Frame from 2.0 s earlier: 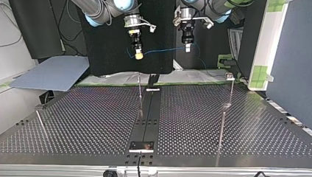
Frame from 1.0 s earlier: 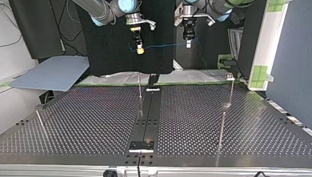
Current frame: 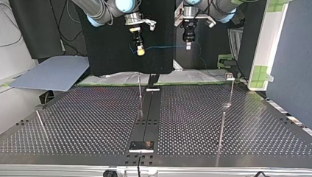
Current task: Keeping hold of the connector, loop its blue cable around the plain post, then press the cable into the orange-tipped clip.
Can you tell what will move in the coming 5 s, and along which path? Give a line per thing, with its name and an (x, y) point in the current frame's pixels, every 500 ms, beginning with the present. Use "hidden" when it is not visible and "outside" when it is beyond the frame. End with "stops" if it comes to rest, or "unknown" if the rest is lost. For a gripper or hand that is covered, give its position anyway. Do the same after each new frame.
blue cable with connector: (175, 46) (175, 55) (176, 65) (178, 72) (182, 80) (187, 93) (191, 109) (195, 117) (200, 118) (205, 118) (204, 117)
robot's left gripper: (188, 49) (190, 58) (198, 65) (207, 73) (226, 82) (224, 100) (241, 126) (246, 139) (257, 143) (270, 143) (254, 136)
robot's right gripper: (141, 52) (145, 61) (141, 77) (137, 85) (134, 89) (132, 103) (135, 110) (137, 112) stops

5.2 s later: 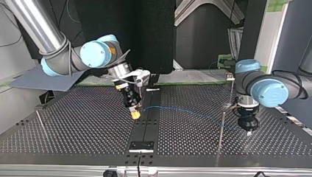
blue cable with connector: (202, 116) (201, 121) (200, 121) (198, 116) (197, 110) (196, 106) (194, 104) (194, 104) (192, 103) stops
robot's left gripper: (249, 135) (242, 132) (239, 130) (230, 129) (233, 124) stops
robot's right gripper: (138, 112) (142, 102) (146, 96) (149, 93) (154, 83) (155, 77) (154, 70) (154, 66) (150, 60) (148, 59) (141, 56)

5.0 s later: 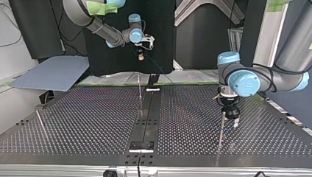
blue cable with connector: (191, 103) (190, 104) (190, 105) (189, 107) (187, 111) stops
robot's left gripper: (232, 123) (232, 123) (232, 122) (232, 122) (232, 122) (230, 120) (233, 116) (227, 111) (218, 105) (216, 97) (232, 103)
robot's right gripper: (141, 56) (138, 55) (135, 57) (129, 54) (123, 55) stops

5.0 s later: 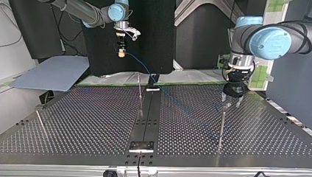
robot's left gripper: (232, 103) (243, 113) (230, 115) (215, 111) (220, 100) (219, 96) (226, 94) (240, 93) (241, 93) (229, 98) (214, 104)

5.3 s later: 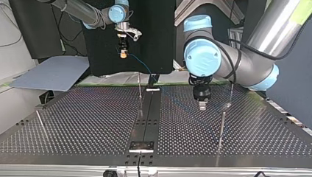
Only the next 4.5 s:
robot's left gripper: (203, 104) (195, 108) (193, 111) (192, 109) (192, 112) (189, 108) (180, 104) (174, 97) (167, 91) (161, 79)

